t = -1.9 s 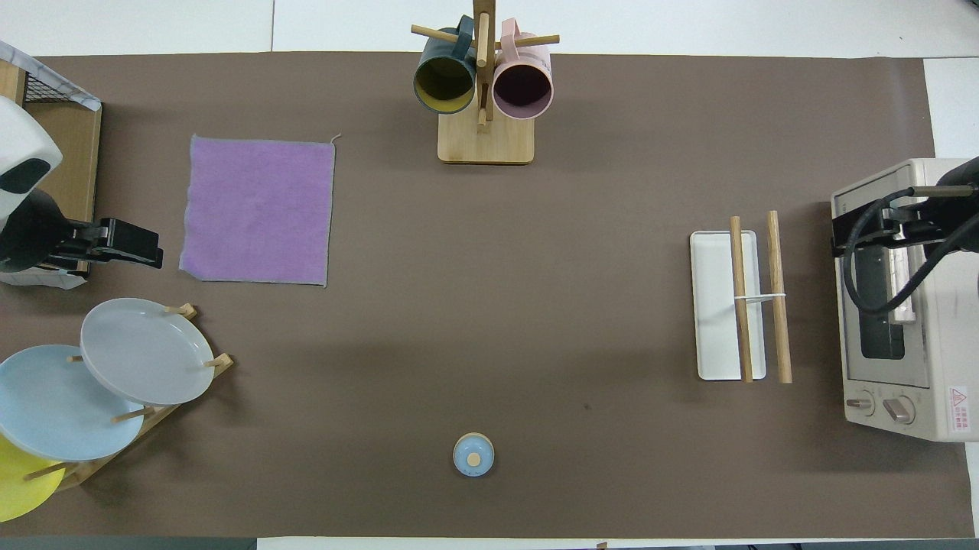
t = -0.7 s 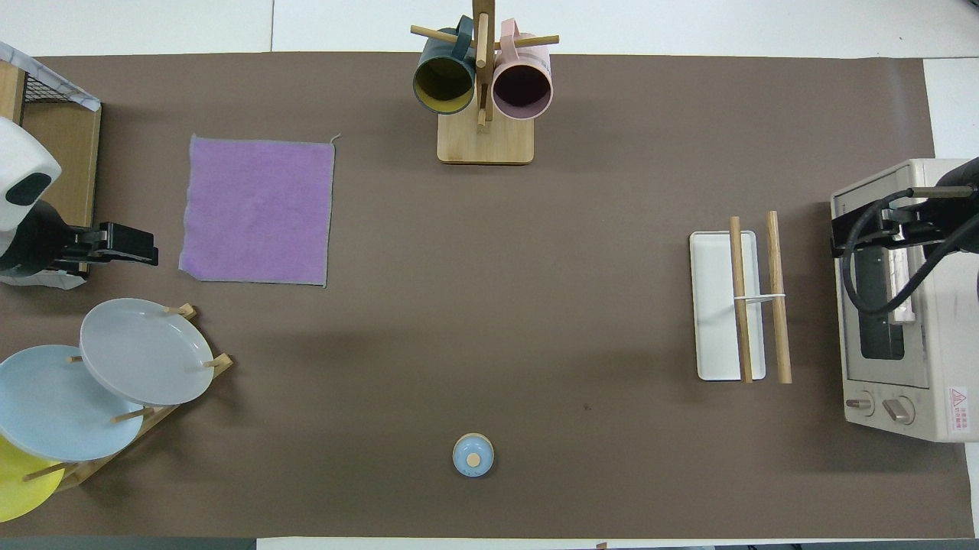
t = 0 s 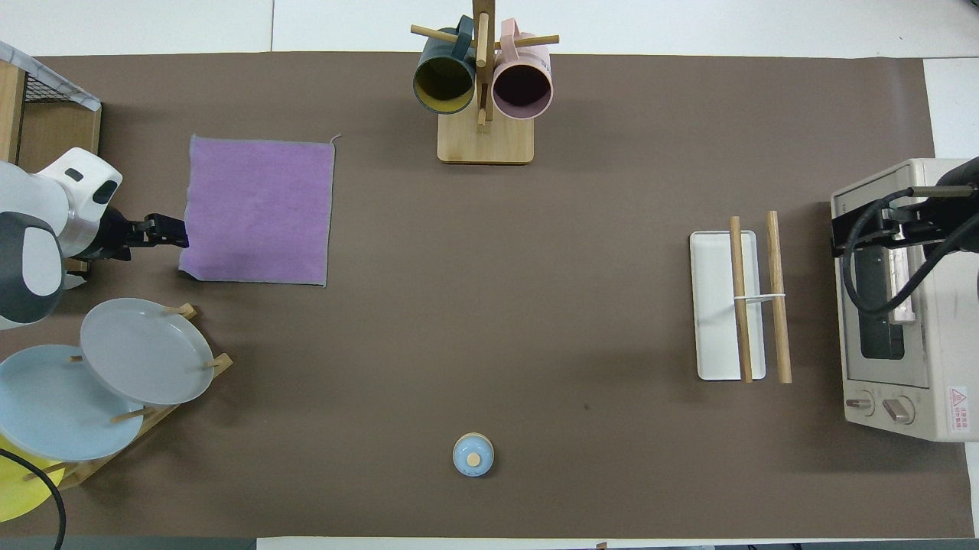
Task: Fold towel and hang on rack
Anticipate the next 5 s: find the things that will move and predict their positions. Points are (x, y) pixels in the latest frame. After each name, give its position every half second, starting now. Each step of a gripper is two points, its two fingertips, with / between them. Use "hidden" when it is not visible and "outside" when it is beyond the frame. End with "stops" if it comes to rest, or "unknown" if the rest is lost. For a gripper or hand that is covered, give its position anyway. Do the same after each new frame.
purple and grey towel: (259, 211) (259, 211) (259, 211) (259, 211) (259, 211) (260, 209) (277, 208) (300, 215) stops
robot's left gripper: (181, 239)/(127, 252) (191, 247)/(145, 258) (201, 254)/(163, 266) (197, 256)/(175, 263) (187, 260)/(186, 260) (191, 250)/(190, 250) (276, 241)/(275, 241) (309, 271)/(308, 271) (323, 274)/(284, 262) (293, 245)/(237, 241) (261, 232)/(212, 236)

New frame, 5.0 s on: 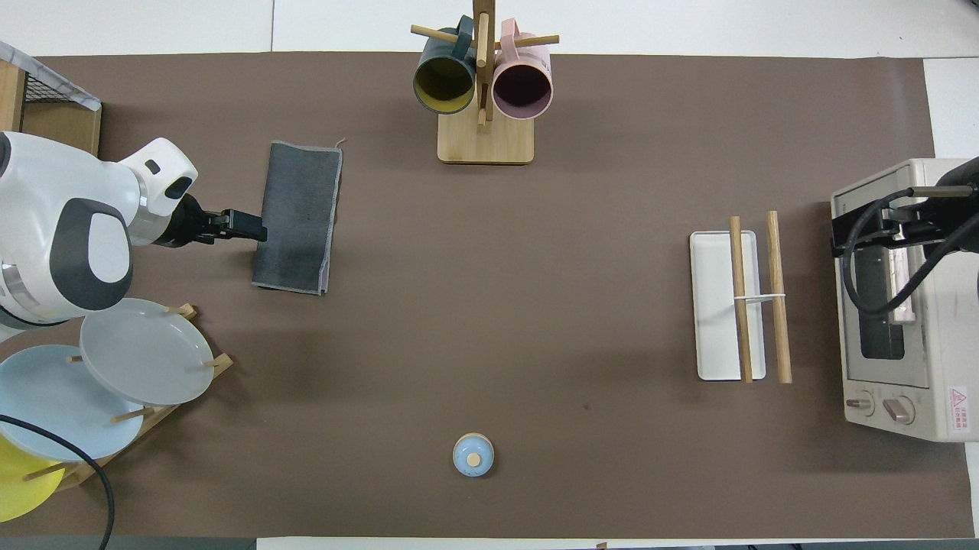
purple and grey towel: (297, 217) (297, 217) (297, 217) (297, 217) (297, 217) (297, 217) (298, 220) (292, 213) (295, 218) (333, 225) (393, 231)
robot's left gripper: (261, 232)/(212, 236) (279, 230)/(235, 235) (282, 230)/(240, 236) (285, 233)/(248, 238) (285, 237)/(252, 241) (286, 237)/(255, 241) (278, 244)/(276, 244) (273, 239)/(272, 239) (277, 215)/(276, 216) (329, 203)/(328, 205) (385, 209)/(384, 212)

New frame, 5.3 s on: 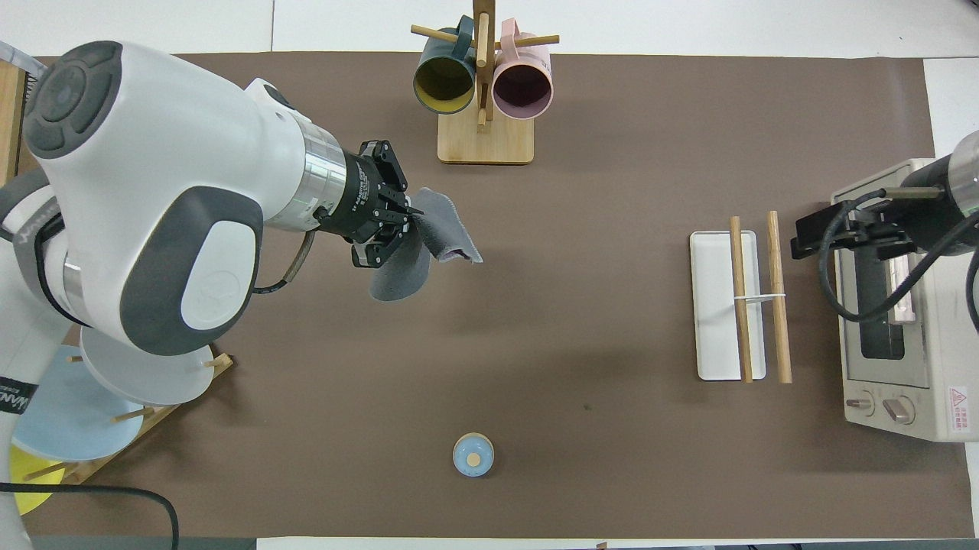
purple and grey towel: (424, 241) (469, 245) (490, 246) (513, 252) (531, 259) (535, 257) (549, 257) (604, 267) (680, 293) (746, 302) (769, 299)
robot's left gripper: (414, 215)/(414, 217) (465, 216)/(465, 219) (485, 216)/(486, 218) (517, 231)/(518, 233) (537, 240)/(538, 242) (537, 240)/(539, 242) (537, 233)/(545, 250) (508, 197)/(529, 274) (384, 150)/(381, 226) (272, 135)/(247, 202) (225, 170)/(171, 210)
robot's right gripper: (875, 249)/(795, 247) (712, 279)/(666, 223) (630, 294)/(618, 213) (572, 276)/(567, 198) (544, 272)/(536, 206) (547, 235)/(546, 228) (560, 235)/(560, 233) (603, 260)/(602, 258) (691, 280)/(690, 280) (778, 286)/(777, 285) (812, 286)/(810, 286)

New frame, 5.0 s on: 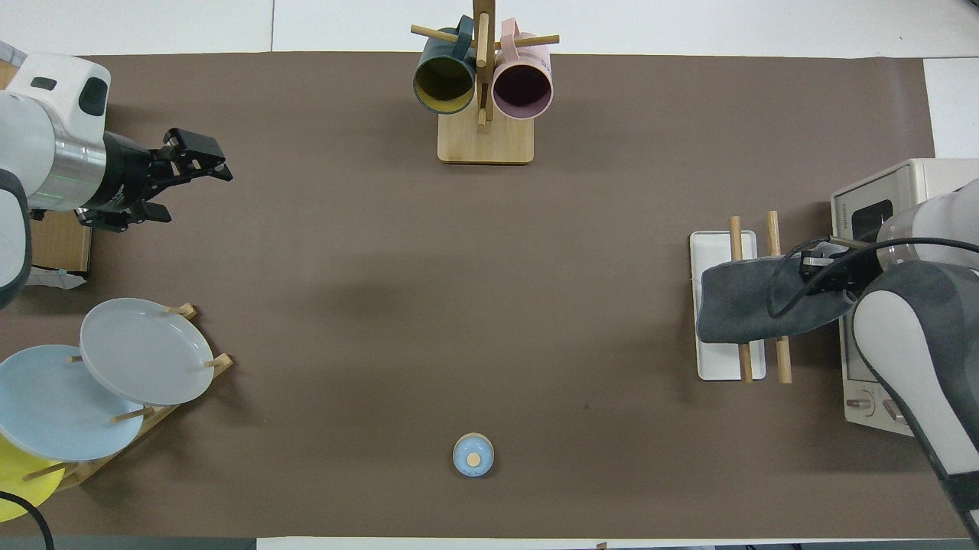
purple and grey towel: (769, 299) (779, 299) (782, 299) (771, 301) (748, 302) stops
robot's left gripper: (224, 171)/(169, 210) (184, 217)/(109, 232) (172, 255)/(92, 263) (169, 250)/(88, 257) stops
robot's right gripper: (812, 286)/(810, 286) (825, 289)/(823, 289) (825, 292)/(823, 292) (843, 294)/(826, 292) (881, 284)/(815, 279) (888, 274)/(814, 273) (916, 280)/(836, 279) (934, 277)/(852, 276) (933, 265)/(849, 265) (945, 261)/(859, 260) (941, 259)/(855, 260)

